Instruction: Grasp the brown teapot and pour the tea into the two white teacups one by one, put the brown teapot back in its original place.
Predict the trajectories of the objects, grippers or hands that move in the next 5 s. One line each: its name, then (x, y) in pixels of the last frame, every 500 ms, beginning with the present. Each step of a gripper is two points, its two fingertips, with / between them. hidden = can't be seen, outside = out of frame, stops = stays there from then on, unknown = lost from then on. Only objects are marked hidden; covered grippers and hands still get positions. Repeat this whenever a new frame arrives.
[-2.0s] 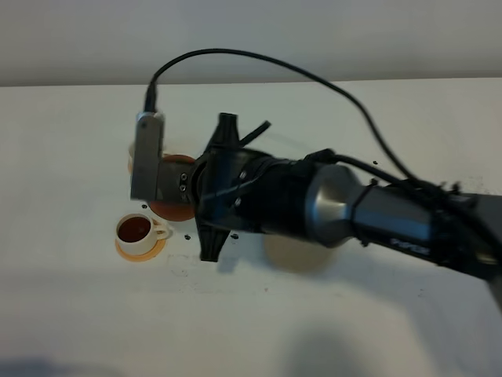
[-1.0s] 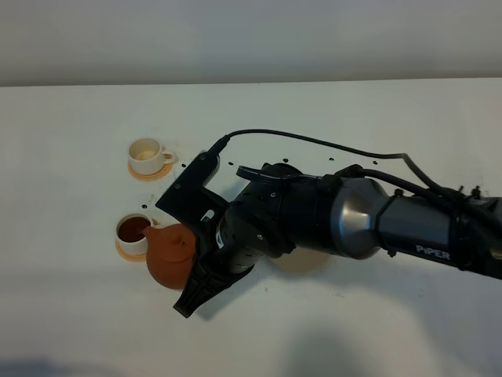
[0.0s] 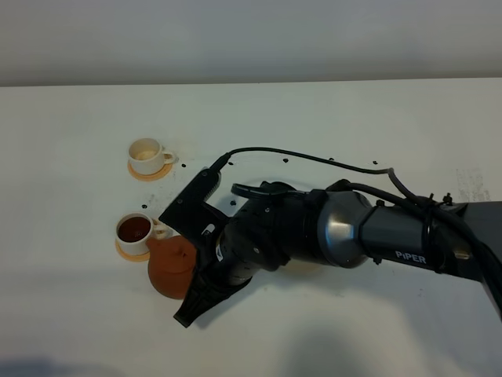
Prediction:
brown clay teapot: (177, 267) (182, 228) (188, 190) (196, 146) (188, 123) (186, 123) (182, 128) (176, 125) (182, 116) (181, 121) (181, 124)
black robot gripper: (198, 277)/(204, 269) (204, 238)/(210, 230) (211, 199)/(216, 191) (220, 156)/(225, 147) (211, 134)/(215, 126) (209, 134)/(213, 125) (206, 135)/(209, 127) (201, 131)/(203, 123) (206, 123)/(208, 114) (206, 128)/(207, 119) (206, 130)/(206, 122)

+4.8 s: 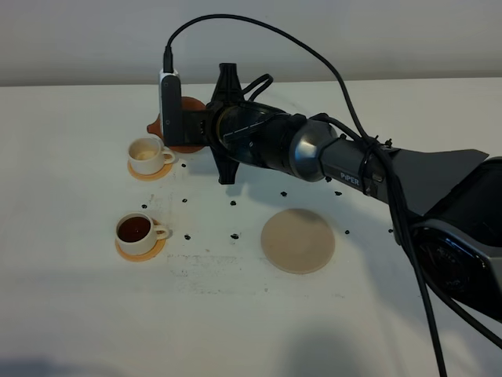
brown clay teapot: (181, 125) (182, 124) (182, 123) (183, 122) (181, 121) (174, 121) (171, 120) (173, 117) (176, 115) stops
black robot gripper: (206, 131)/(206, 123) (206, 129)/(206, 121) (207, 128)/(206, 119) (208, 127)/(206, 118) (206, 126)/(205, 117) (200, 126)/(197, 118) (197, 125)/(194, 116) (199, 122)/(196, 114) (201, 120)/(198, 112) stops

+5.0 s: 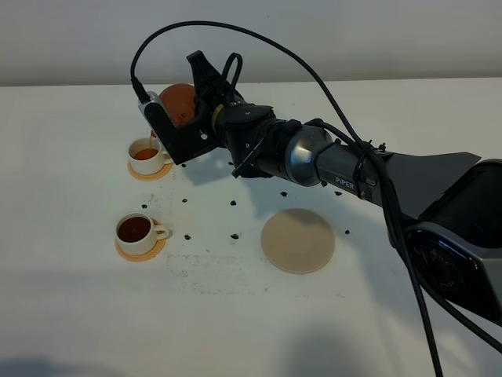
brown clay teapot: (178, 112) (176, 111) (175, 110) (172, 111) (169, 112) (169, 111) (169, 108) (170, 107) (171, 106) (172, 104) (170, 100)
black robot gripper: (204, 119)/(200, 110) (203, 118)/(199, 109) (201, 117)/(197, 109) (199, 117)/(195, 109) (196, 118)/(191, 110) (196, 117)/(191, 109) (197, 115)/(192, 107) (197, 115)/(192, 107) (198, 113)/(193, 106) (198, 112)/(194, 104) (196, 108)/(193, 100)

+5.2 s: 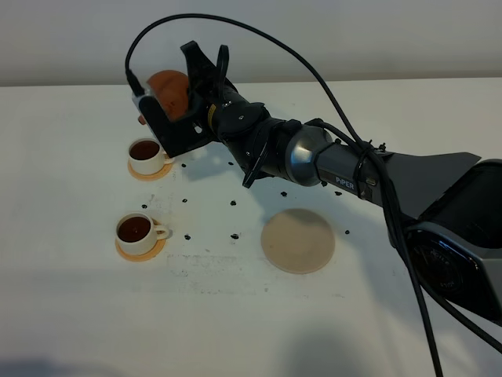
brown clay teapot: (169, 98) (170, 93) (193, 93) (214, 106) (211, 118) (213, 116) (238, 125) (274, 169) (293, 200) (297, 209) (298, 219)
black robot gripper: (195, 106)/(192, 98) (196, 101)/(196, 93) (214, 106)/(218, 98) (231, 125)/(239, 118) (228, 138)/(236, 131) (230, 136)/(238, 130) (256, 147)/(264, 141) (292, 195)/(300, 189) (309, 228)/(318, 223) (313, 238)/(322, 234) (313, 248)/(322, 244)

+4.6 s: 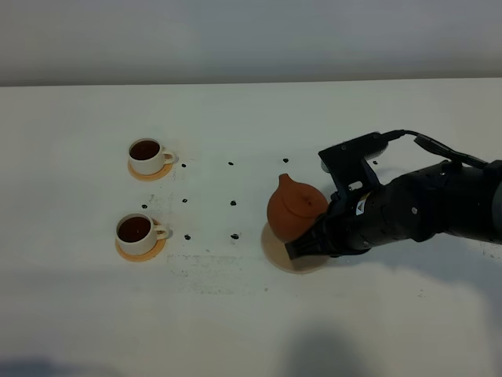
brown clay teapot: (299, 212) (297, 222) (296, 232) stops
black robot gripper: (315, 240)/(323, 236) (313, 251)/(321, 247) (311, 261)/(320, 257) (307, 264)/(324, 257) (310, 263)/(340, 250) (374, 230)/(404, 211) outside outside outside outside outside

